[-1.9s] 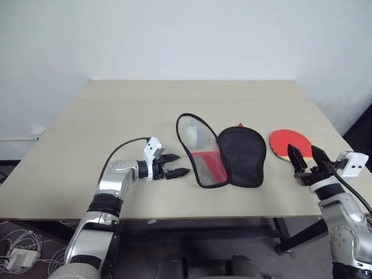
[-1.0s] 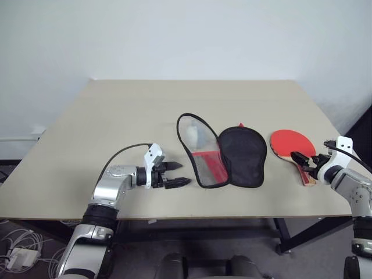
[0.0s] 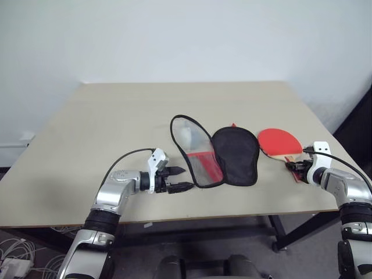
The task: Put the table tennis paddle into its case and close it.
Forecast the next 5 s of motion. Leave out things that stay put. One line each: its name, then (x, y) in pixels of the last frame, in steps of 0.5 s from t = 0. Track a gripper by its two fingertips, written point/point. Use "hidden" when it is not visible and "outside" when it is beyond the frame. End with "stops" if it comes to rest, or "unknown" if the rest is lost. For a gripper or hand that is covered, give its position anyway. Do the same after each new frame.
red table tennis paddle: (282, 150) (275, 135) (258, 139) (243, 146) (240, 146) (241, 146) (244, 146) (246, 146) (248, 148) (252, 149) (252, 149)
red and black paddle case: (216, 153) (218, 153) (219, 153) (220, 152) (219, 152) (223, 149) (237, 151) (246, 153) (249, 154) (253, 155) (252, 155)
blue and white plush keychain: (191, 137) (192, 137) (192, 137) (192, 137) (192, 137) (194, 135) (197, 135) (199, 135) (201, 136) stops
left gripper: (195, 185)/(186, 170) (198, 184)/(191, 170) (202, 185)/(194, 170) (205, 186)/(197, 170) (206, 186)/(197, 170) (207, 179)/(198, 164) (235, 173)/(226, 159) (249, 165)/(238, 155) (245, 162)/(235, 159) (254, 166)/(243, 164) (246, 171)/(241, 171)
right gripper: (285, 164)/(293, 164) (276, 153)/(284, 154) (258, 158)/(266, 157) (242, 164)/(250, 162) (240, 164)/(248, 162) (243, 160)/(259, 152) (265, 142)/(284, 140) (285, 133)/(306, 138) (287, 139)/(307, 145) (288, 141)/(308, 147) (292, 144)/(313, 151)

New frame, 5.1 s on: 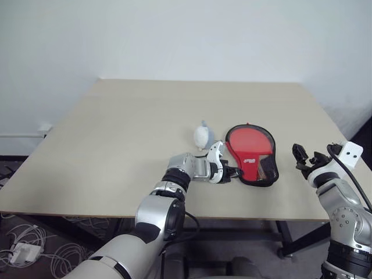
red table tennis paddle: (252, 149) (251, 160) (250, 183) stops
red and black paddle case: (252, 155) (252, 167) (251, 192) stops
blue and white plush keychain: (204, 136) (204, 137) (212, 151) (212, 149) (213, 149) (213, 149) (214, 150) (214, 150) (214, 150) (214, 151) (226, 141)
left gripper: (243, 171)/(241, 173) (241, 183)/(239, 181) (237, 218)/(235, 215) (250, 219)/(238, 220) (231, 181)/(222, 173) (254, 200)/(244, 176) stops
right gripper: (294, 144)/(314, 152) (295, 146)/(316, 155) (291, 148)/(311, 156) (286, 149)/(306, 156) (282, 143)/(302, 149) (284, 135)/(305, 139) (285, 135)/(305, 139) (260, 125)/(279, 126) (224, 135)/(239, 133) (209, 149)/(219, 145) (224, 137)/(232, 134)

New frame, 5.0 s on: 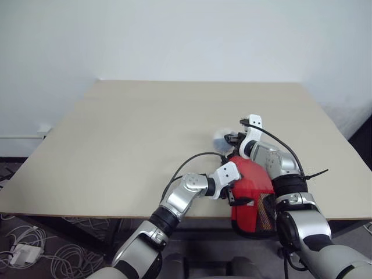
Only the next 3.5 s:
blue and white plush keychain: (226, 141) (251, 135) (287, 146) (294, 177) (297, 211) (297, 244) (282, 212) (273, 215)
left gripper: (253, 200)/(244, 176) (254, 200)/(244, 176) (254, 200)/(244, 176) (255, 201)/(245, 177) (256, 202)/(246, 179) (256, 203)/(246, 180) (257, 204)/(248, 181) (248, 186)/(236, 168)
right gripper: (224, 137)/(232, 134) (247, 131)/(255, 129) (286, 144)/(295, 141) (292, 175)/(304, 174) (295, 209)/(310, 209) (295, 244)/(314, 244) (281, 210)/(297, 210) (266, 203)/(282, 199)

